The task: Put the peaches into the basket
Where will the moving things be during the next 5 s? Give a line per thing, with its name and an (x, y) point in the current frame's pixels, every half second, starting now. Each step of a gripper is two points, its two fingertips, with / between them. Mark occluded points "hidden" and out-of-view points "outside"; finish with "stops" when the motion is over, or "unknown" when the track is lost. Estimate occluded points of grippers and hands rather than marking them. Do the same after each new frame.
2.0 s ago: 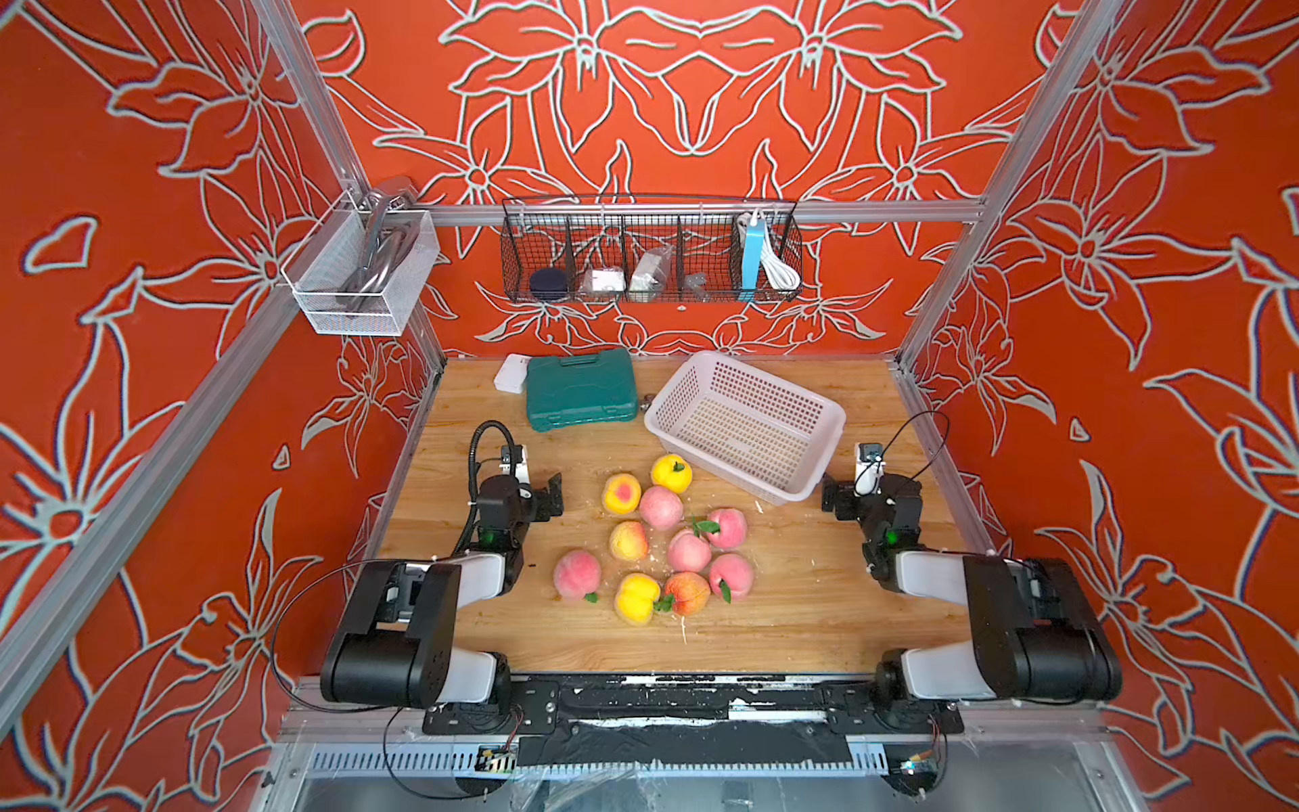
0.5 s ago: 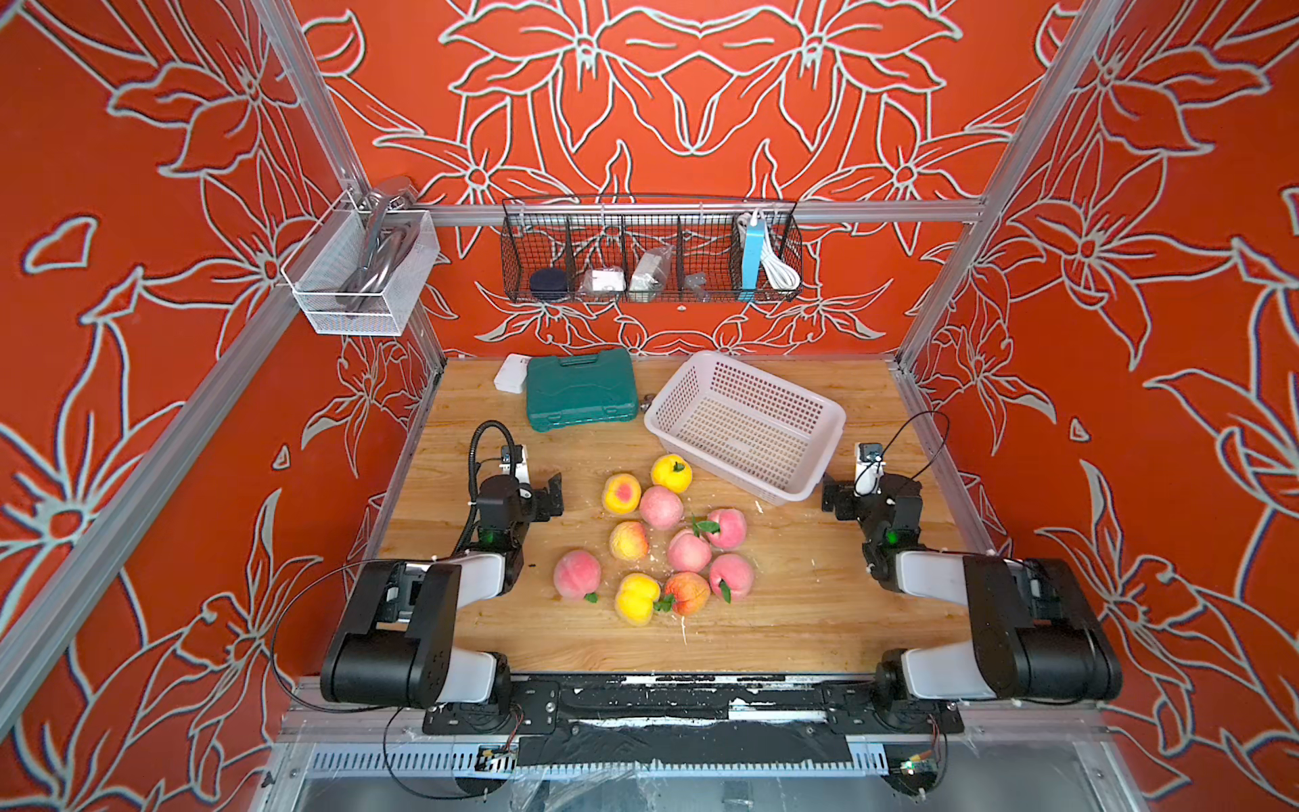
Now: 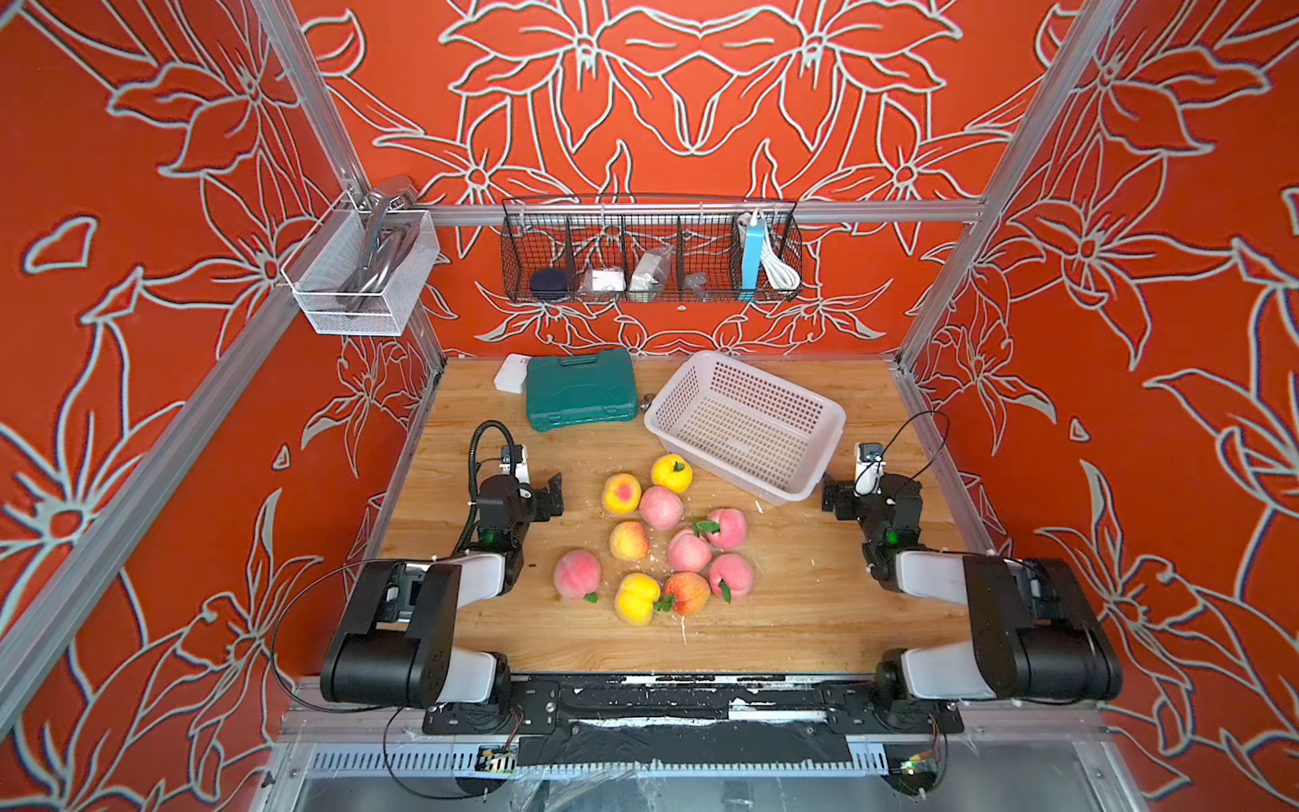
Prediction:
pink peach: (731, 574) (731, 574) (731, 574) (731, 574) (731, 574) (731, 574) (731, 574) (731, 574) (731, 574) (737, 573) (750, 553)
left gripper: (560, 512)/(558, 475) (554, 497)/(548, 463) (534, 459)/(520, 422) (575, 516)/(561, 480) (609, 551)/(604, 517) (634, 580)/(633, 547) (641, 594)/(640, 561) (642, 597)/(642, 563) (645, 596)/(644, 564) (649, 592)/(647, 560) (655, 576)/(653, 544)
right gripper: (824, 510)/(826, 475) (834, 495)/(838, 461) (867, 487)/(873, 447) (842, 543)/(825, 502) (803, 583)/(784, 545) (771, 606)/(750, 571) (750, 605)/(729, 573) (736, 606)/(717, 576) (733, 608)/(716, 579) (743, 606)/(725, 579) (758, 589)/(735, 561)

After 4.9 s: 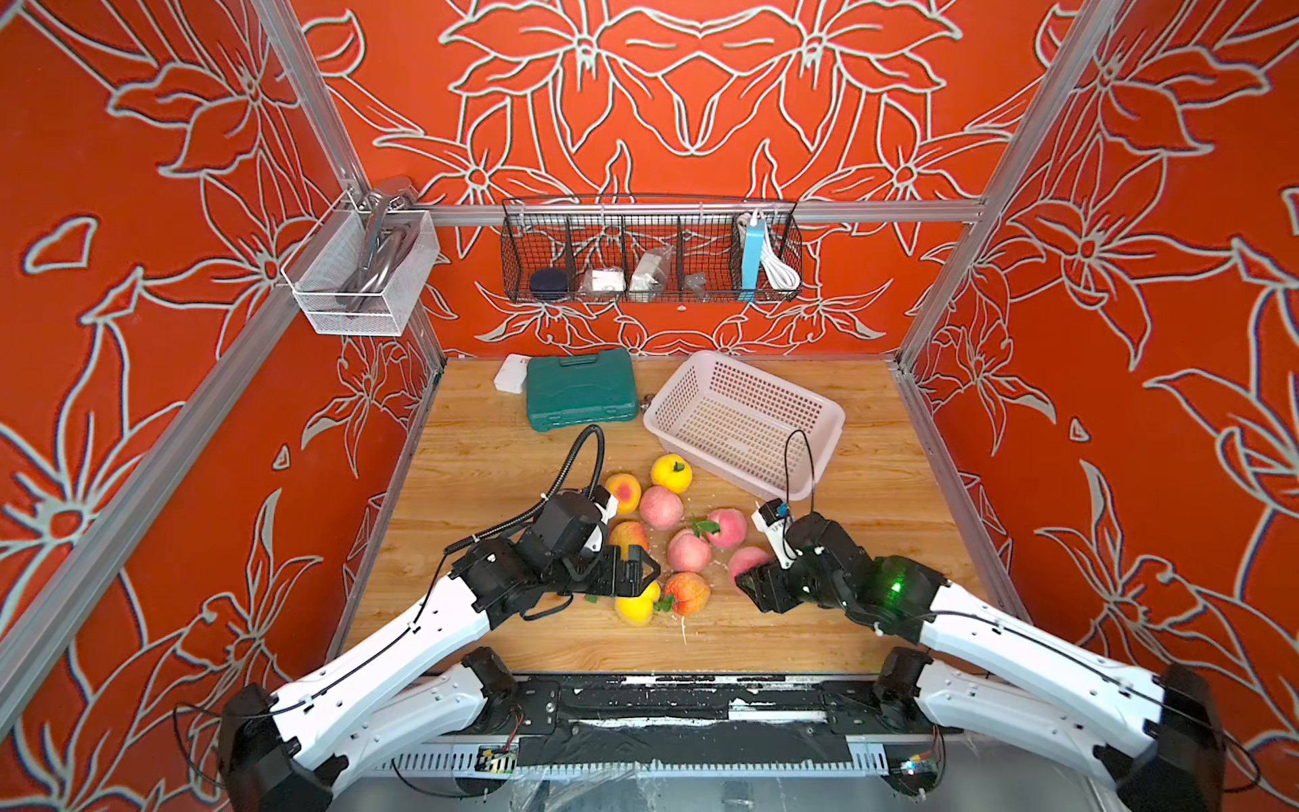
pink peach: (751, 570) (747, 483) (735, 418) (718, 421) (704, 426) stops
left gripper: (652, 587)/(649, 554) (668, 534)/(668, 503) (662, 499)/(658, 471) (666, 496)/(661, 467) (668, 493)/(664, 465) (662, 501)/(658, 473) (656, 503)/(652, 473) (643, 515)/(639, 486) (620, 538)/(616, 505) (606, 550)/(602, 513) (601, 562)/(597, 525)
right gripper: (759, 607)/(737, 579) (755, 518)/(729, 491) (733, 441)/(714, 422) (716, 439)/(700, 422) (702, 443)/(690, 426) (700, 445)/(686, 428) (696, 449)/(684, 422) (700, 443)/(683, 416) (719, 475)/(698, 444) (730, 545)/(705, 513) (729, 571)/(702, 538)

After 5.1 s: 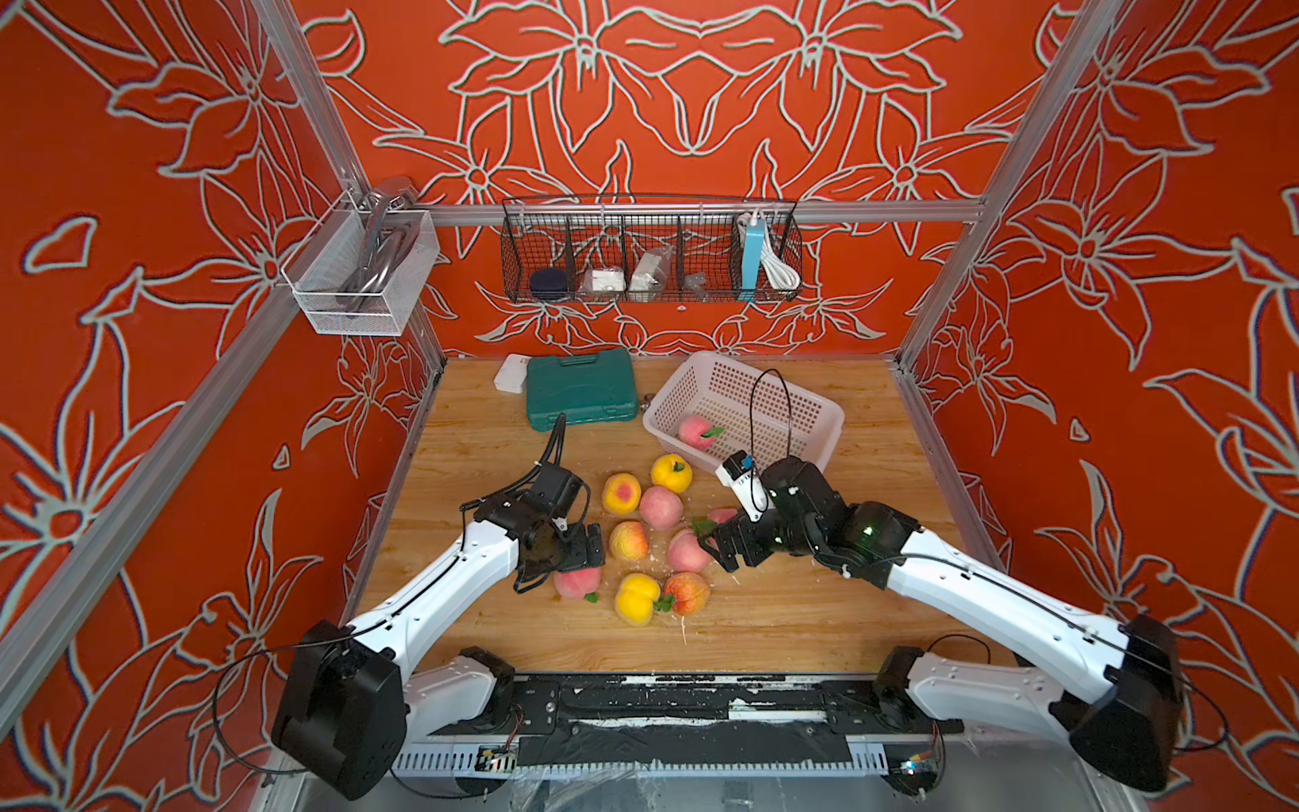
pink peach: (578, 574) (578, 574) (578, 574) (578, 574) (603, 506) (633, 444) (681, 413) (711, 394) (712, 396) (710, 400) hidden
left gripper: (601, 564)/(597, 528) (567, 585)/(603, 557) (559, 587)/(602, 563) (558, 585)/(599, 564) (586, 514)/(624, 496) (620, 451)/(653, 435) (673, 420)/(703, 405) (705, 402)/(733, 388) (706, 404)/(733, 389) (702, 411)/(729, 398) (699, 416)/(725, 405)
right gripper: (727, 570)/(700, 538) (723, 569)/(697, 536) (727, 566)/(700, 533) (733, 562)/(704, 530) (751, 551)/(725, 516) (767, 542)/(743, 505) (777, 542)/(752, 503) stops

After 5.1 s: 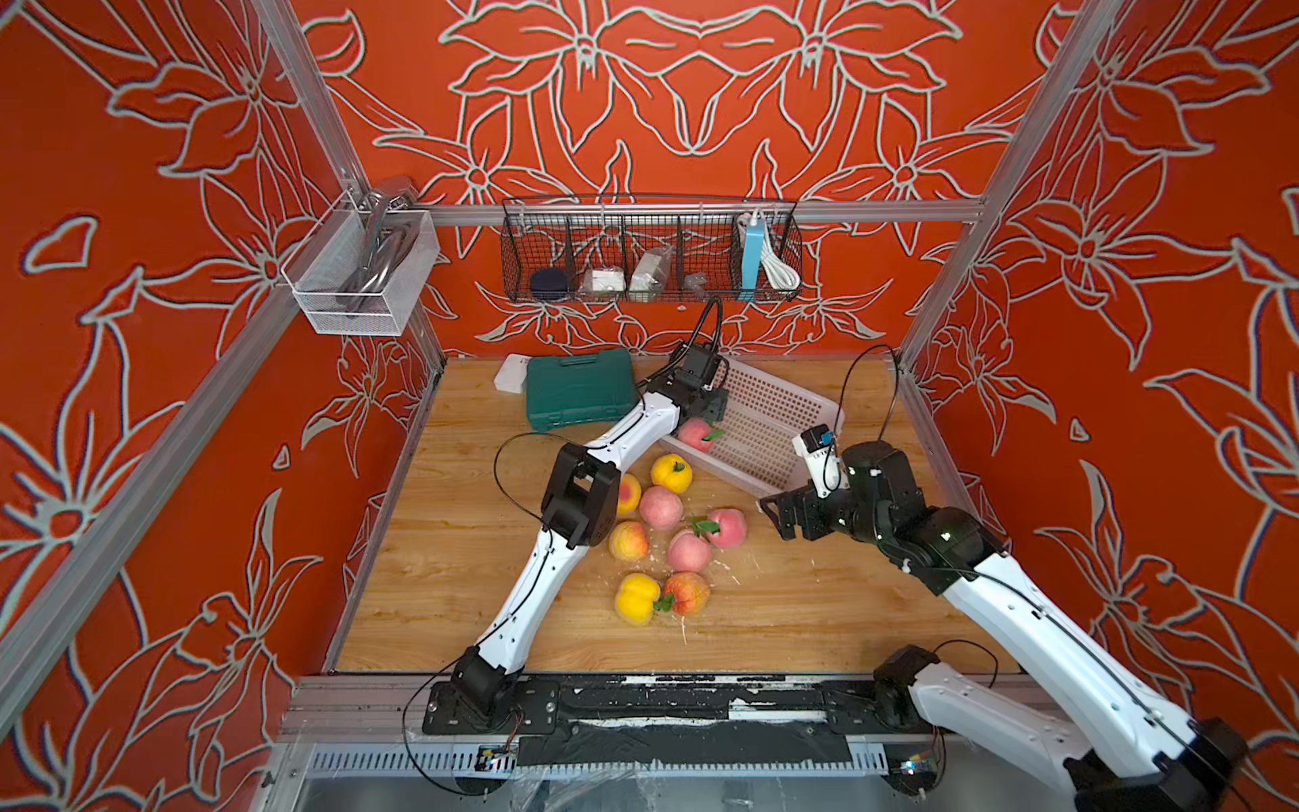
left gripper: (698, 416)/(725, 406) (698, 417)/(726, 407) (696, 418)/(729, 408) (696, 420)/(729, 410) (698, 427)/(722, 407) (674, 514)/(687, 477) (614, 596)/(626, 558) (613, 613)/(624, 577) stops
right gripper: (786, 538)/(759, 499) (787, 537)/(761, 499) (792, 536)/(765, 497) (798, 544)/(774, 506) (807, 561)/(780, 520) (789, 589)/(760, 547) (754, 623)/(724, 585) (723, 635)/(697, 602) (702, 634)/(679, 602) stops

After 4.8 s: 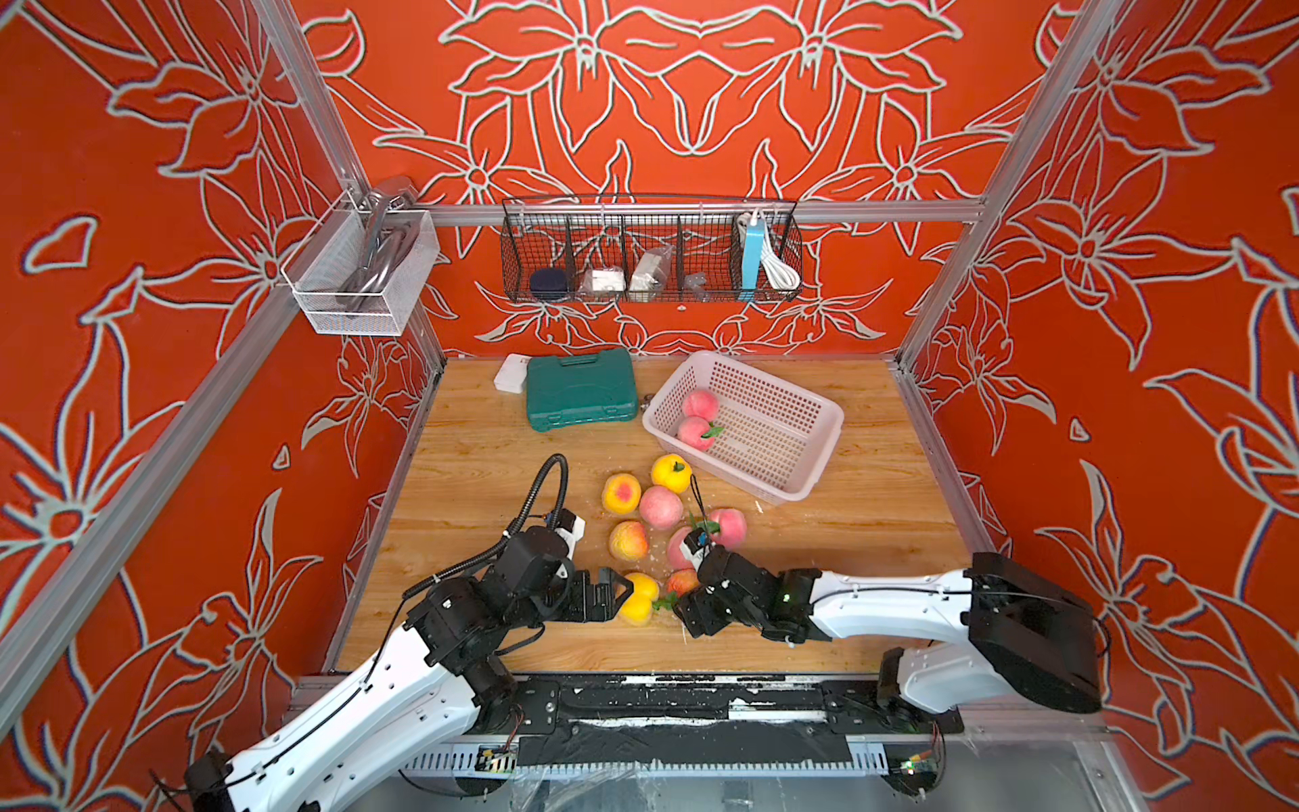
orange-red peach: (686, 593) (688, 589) (708, 574) (727, 498) (744, 444) (749, 425) stops
left gripper: (617, 617)/(627, 581) (617, 617)/(627, 581) (623, 607)/(633, 572) (642, 577)/(654, 541) (668, 539)/(680, 505) (688, 510)/(701, 479) (697, 495)/(711, 464) (689, 498)/(703, 467) (683, 502)/(697, 470) (672, 512)/(684, 480) (646, 542)/(658, 508)
right gripper: (694, 635)/(674, 605) (698, 631)/(678, 603) (721, 623)/(696, 593) (735, 539)/(712, 512) (747, 474)/(727, 450) (748, 446)/(731, 426) (742, 436)/(729, 420) (740, 435)/(728, 418) (737, 440)/(726, 415) (741, 439)/(730, 411) (747, 471)/(729, 441)

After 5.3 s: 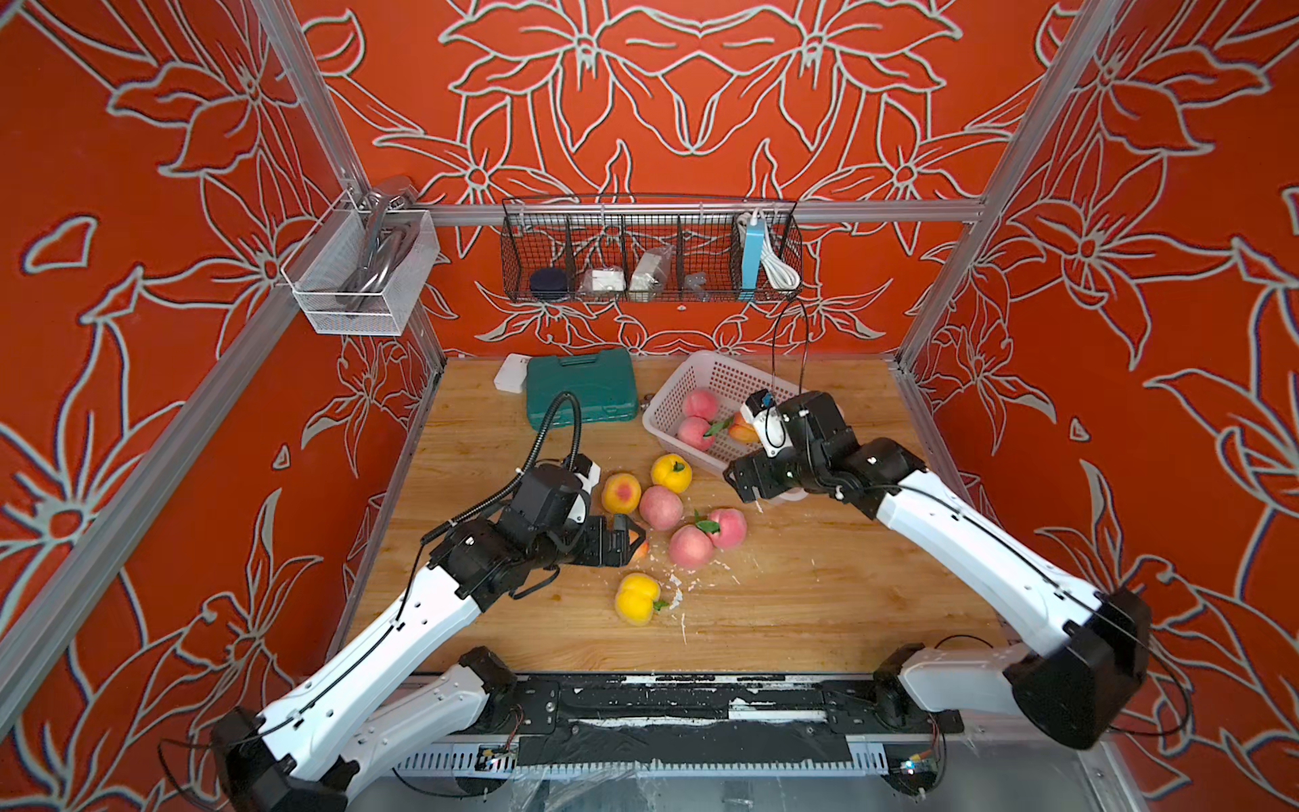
pink peach: (690, 548) (690, 548) (690, 548) (690, 548) (690, 548) (689, 547) (685, 545) (685, 541) (686, 532) (710, 489) (735, 434)
left gripper: (629, 562)/(641, 526) (620, 581)/(634, 545) (617, 592)/(631, 556) (617, 595)/(631, 558) (617, 594)/(631, 558) (617, 591)/(631, 555) (617, 589)/(631, 552) (618, 586)/(632, 549) (621, 579)/(633, 541) (633, 555)/(647, 518) (660, 518)/(672, 483)
right gripper: (747, 501)/(725, 471) (749, 574)/(725, 539) (717, 592)/(692, 557) (696, 589)/(674, 557) (686, 585)/(665, 553) (683, 583)/(664, 551) (684, 581)/(664, 553) (686, 577)/(666, 548) (694, 573)/(671, 542) (720, 527)/(696, 499) (741, 467)/(721, 443)

